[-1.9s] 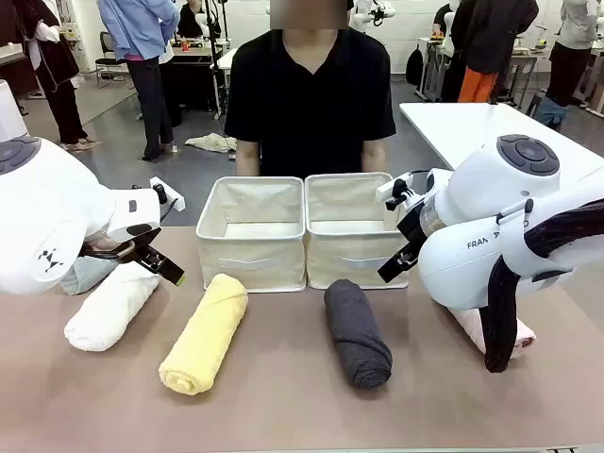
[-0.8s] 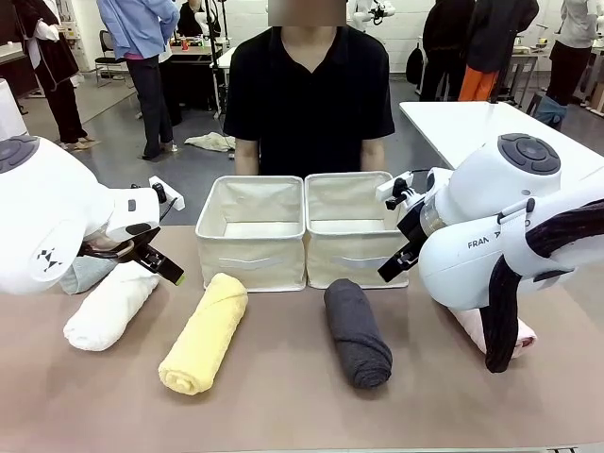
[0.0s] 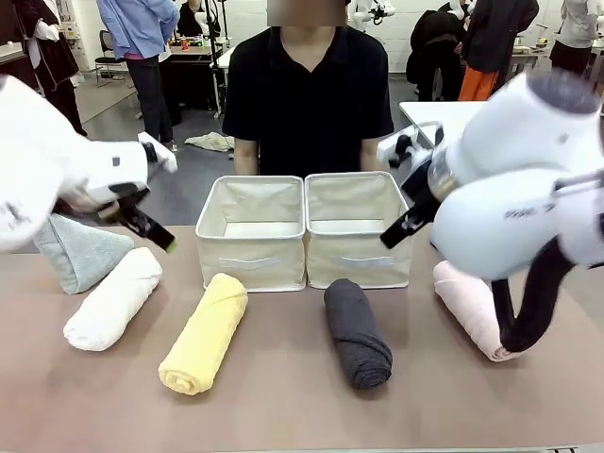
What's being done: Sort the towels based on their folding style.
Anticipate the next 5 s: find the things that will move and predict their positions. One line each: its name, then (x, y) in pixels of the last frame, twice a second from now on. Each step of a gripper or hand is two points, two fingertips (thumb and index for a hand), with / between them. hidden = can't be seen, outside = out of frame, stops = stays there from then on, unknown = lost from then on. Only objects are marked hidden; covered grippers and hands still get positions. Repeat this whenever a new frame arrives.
hand on the right: outside outside outside outside outside outside outside outside (334, 152)/(336, 160) (399, 206)/(418, 219) (445, 283)/(492, 290)
robot's left gripper: (174, 247)/(142, 226) (130, 167)/(93, 141) (125, 159)/(87, 133) (123, 162)/(91, 138) (21, 122)/(22, 111) outside outside outside stops
robot's right gripper: (421, 221)/(387, 245) (454, 138)/(410, 167) (459, 127)/(412, 156) (461, 130)/(419, 157) (548, 98)/(543, 104) (581, 102)/(591, 93) outside outside stops

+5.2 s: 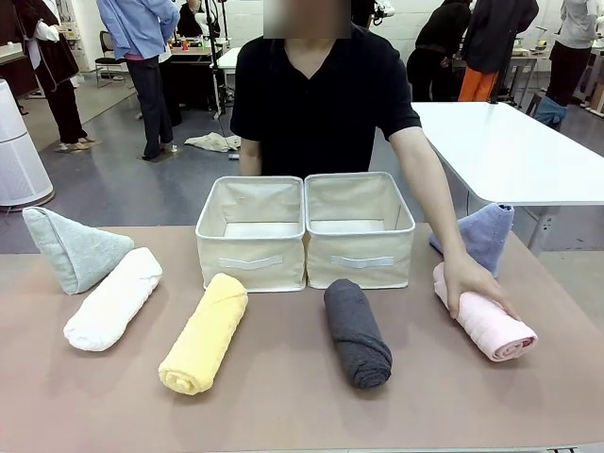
pink rolled towel: (484, 310) (488, 281) (447, 202) (399, 175) (368, 197) (350, 213) stops
mint triangle-folded towel: (75, 250) (75, 250) (75, 250) (75, 250) (75, 250) (75, 250) (75, 250) (74, 250) (68, 248) (39, 212) (15, 180)
hand on the right: (454, 316)/(514, 318) (458, 282)/(520, 279) (428, 201)/(463, 213) (388, 173)/(397, 196) (356, 191)/(353, 211) (332, 200)/(331, 225) (327, 199)/(336, 230) (327, 156)/(327, 175) outside outside outside
robot's left gripper: outside outside (9, 175)/outside (34, 200)/outside (60, 225)/(31, 219) (64, 236)/(36, 229) (63, 238)/(44, 231) (57, 236)/(49, 234) (49, 234)/(44, 232) (14, 198)/(9, 196) outside

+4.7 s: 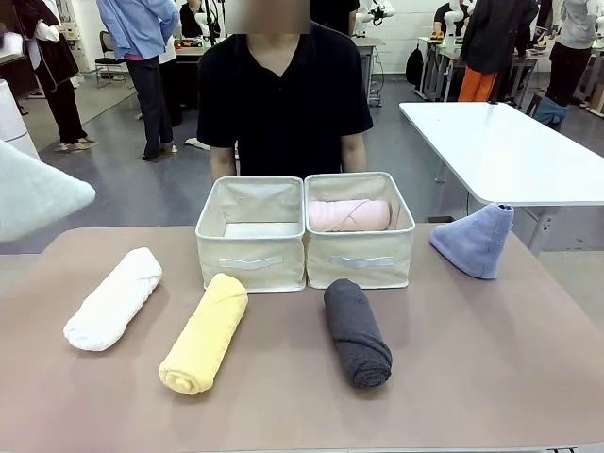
yellow rolled towel: (205, 334) (205, 334) (205, 334) (205, 334) (205, 334) (208, 300) (257, 203) (336, 151) (350, 188) (352, 209) (353, 220)
mint triangle-folded towel: (22, 189) (11, 174) (30, 161) (102, 165) (41, 202) (8, 223) (16, 215) (49, 185) (100, 150) (118, 145) (156, 151)
hand on the right: outside outside (314, 128)/(303, 136) (260, 199)/(249, 215) (222, 264)/(232, 301) (210, 269)/(225, 320) (267, 180)/(261, 221) (338, 141)/(320, 161) (348, 177)/(334, 198) (346, 202)/(335, 222) (343, 210)/(337, 234)
robot's left gripper: outside outside outside (57, 132)/(56, 129) outside outside outside outside (78, 120)/(78, 115) (82, 116)/(82, 112) (118, 120)/(120, 116)

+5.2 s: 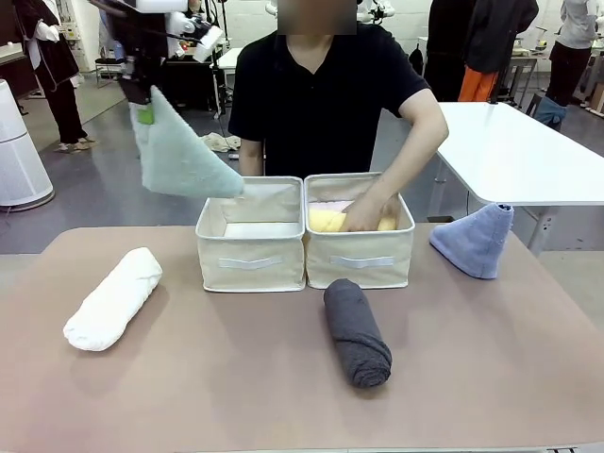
mint triangle-folded towel: (180, 154) (217, 165) (235, 185) (241, 200) (239, 221) (241, 235) (240, 243) (239, 243) (239, 243) (238, 241) (237, 239)
hand on the right: (342, 211)/(338, 237) (322, 217)/(332, 237) (314, 222)/(332, 239) (312, 226)/(333, 239) (345, 222)/(344, 236) (360, 222)/(356, 237) (328, 228)/(339, 239) (324, 222)/(340, 233) (347, 143)/(343, 156) outside outside
robot's left gripper: (148, 120)/(151, 116) (190, 129)/(193, 125) (208, 154)/(211, 151) (213, 167)/(217, 164) (215, 187)/(219, 184) (221, 209)/(224, 206) (220, 224)/(223, 221) (211, 227)/(228, 212) (213, 227)/(228, 214) (211, 227)/(229, 211) (201, 180)/(220, 160)

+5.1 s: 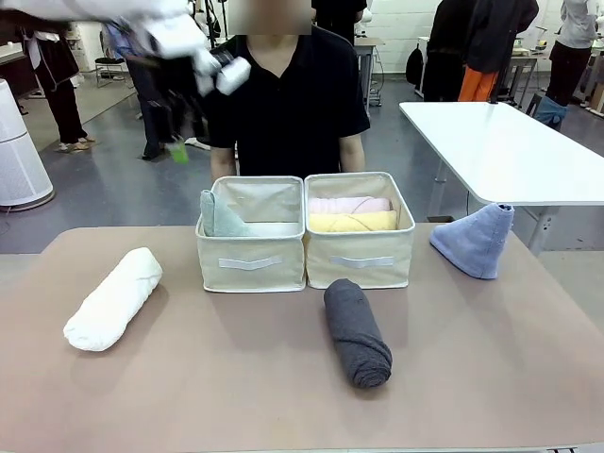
white rolled towel: (113, 300) (113, 300) (113, 300) (113, 300) (118, 291) (140, 244) (162, 197) (288, 165) (352, 183) (357, 231) hidden
hand on the left: outside outside outside (210, 159)/(209, 174) (115, 246)/(92, 260) (146, 210)/(108, 226) (178, 175)/(124, 193) (292, 150)/(285, 163) (349, 171)/(366, 182) (355, 221)/(368, 235) (353, 232)/(362, 245)
robot's left gripper: (183, 160)/(203, 139) (41, 156)/(65, 130) outside outside outside outside outside stops
robot's right gripper: outside outside outside outside outside outside outside outside outside (582, 116)/(540, 134) (544, 169)/(503, 183)

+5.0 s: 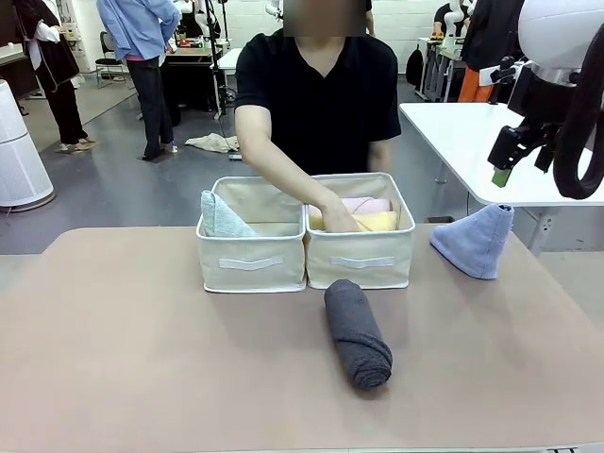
blue triangle-folded towel: (476, 241) (476, 241) (476, 241) (476, 241) (476, 241) (476, 241) (477, 241) (479, 240) (503, 227) (532, 213) (562, 199)
hand on the left: (353, 232)/(362, 245) (325, 162)/(330, 164) (253, 150)/(254, 156) (245, 147)/(244, 157) (254, 147)/(253, 157) (268, 149)/(267, 159) (304, 161)/(301, 172) (346, 198)/(342, 213) (365, 251)/(351, 280) (372, 284)/(347, 325) (378, 317)/(343, 370)
robot's right gripper: (544, 169)/(503, 183) (542, 166)/(501, 180) (537, 183)/(499, 193) (527, 200)/(491, 207) (521, 217)/(488, 222) (510, 234)/(497, 236) (506, 232)/(503, 233) (509, 230)/(503, 231) (541, 207)/(535, 209) outside/(598, 182) outside

